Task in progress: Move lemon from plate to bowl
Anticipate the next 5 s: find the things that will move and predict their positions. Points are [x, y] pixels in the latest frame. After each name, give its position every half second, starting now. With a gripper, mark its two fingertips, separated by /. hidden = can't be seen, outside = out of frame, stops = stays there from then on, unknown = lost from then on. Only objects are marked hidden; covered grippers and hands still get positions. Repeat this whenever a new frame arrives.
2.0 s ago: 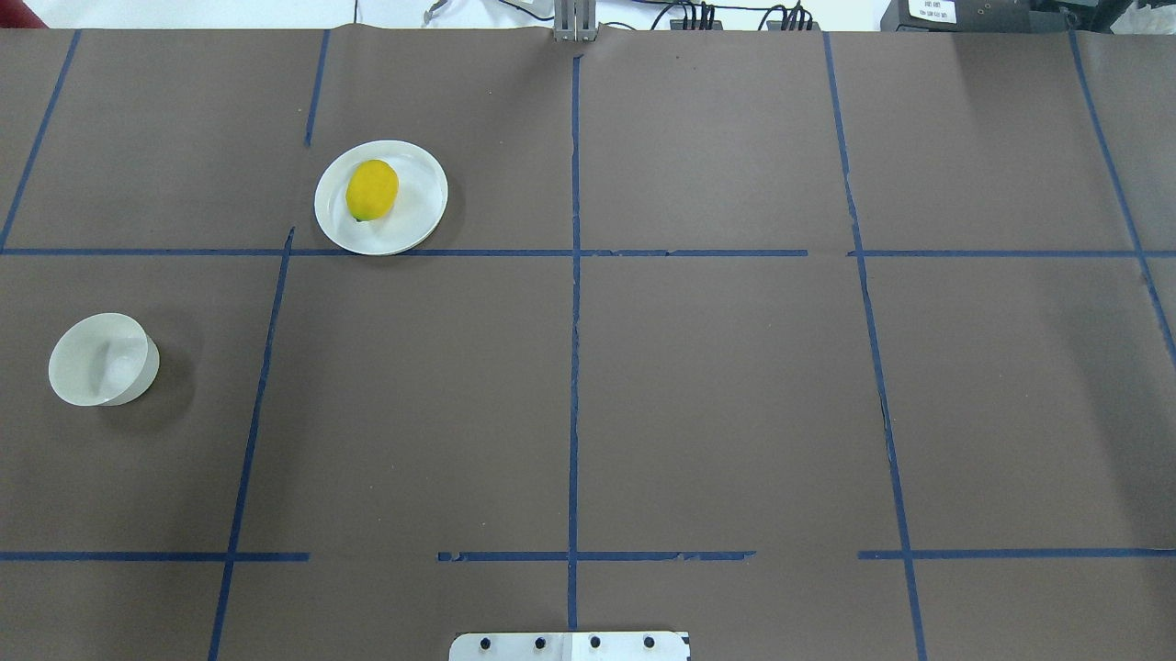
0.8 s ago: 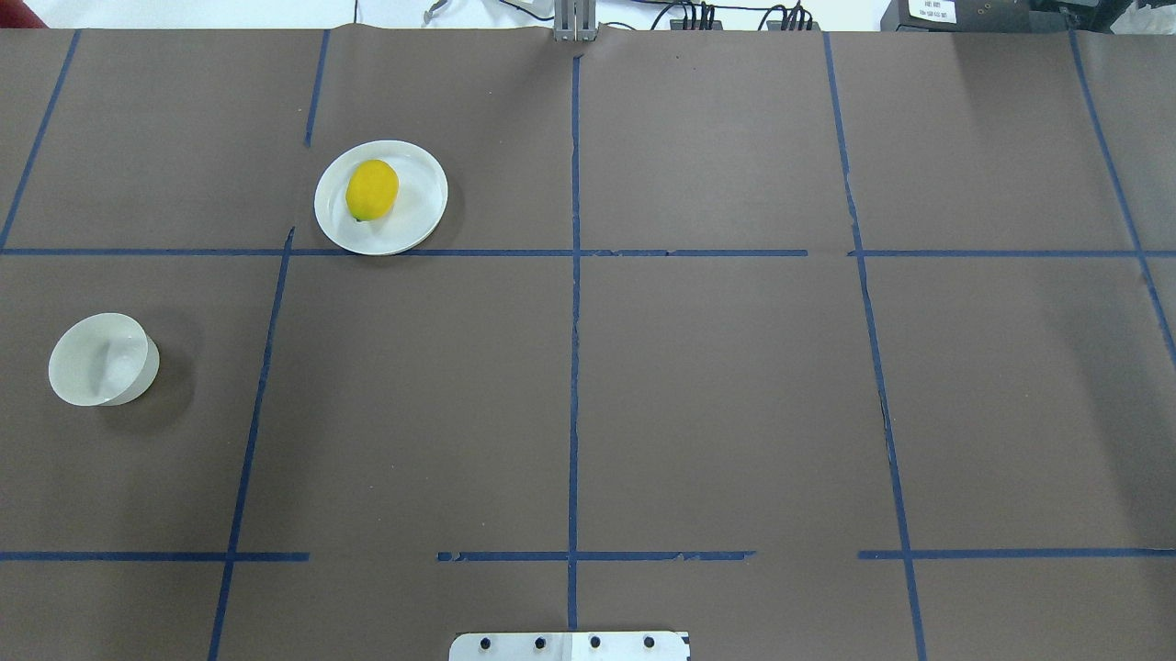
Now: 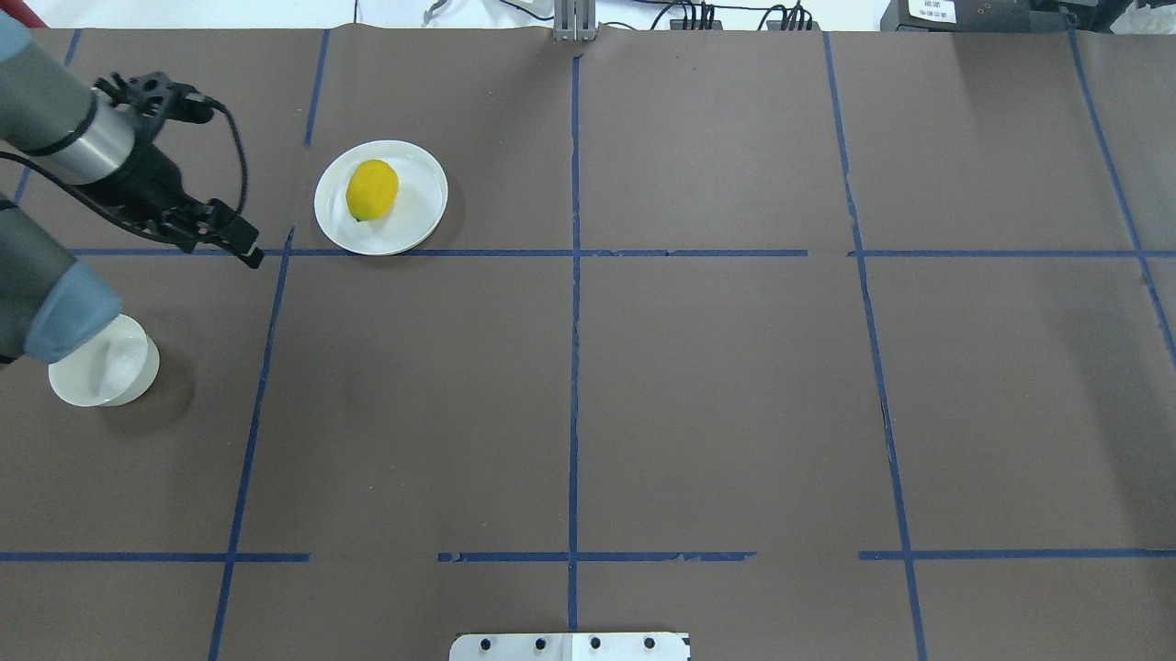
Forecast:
yellow lemon: [371, 189] [371, 189] [371, 189] [371, 189] [338, 203] [266, 233] [193, 263] [92, 333] [64, 356] [83, 361] [110, 363]
black robot gripper: [254, 264]/[261, 252] [348, 232]/[357, 210] [381, 196]/[390, 175] [391, 199]/[399, 177] [362, 219]/[369, 196] [290, 249]/[295, 227] [219, 279]/[220, 259] [121, 350]/[123, 331] [97, 373]/[99, 355] [98, 376]/[102, 360] [104, 375]/[110, 362]

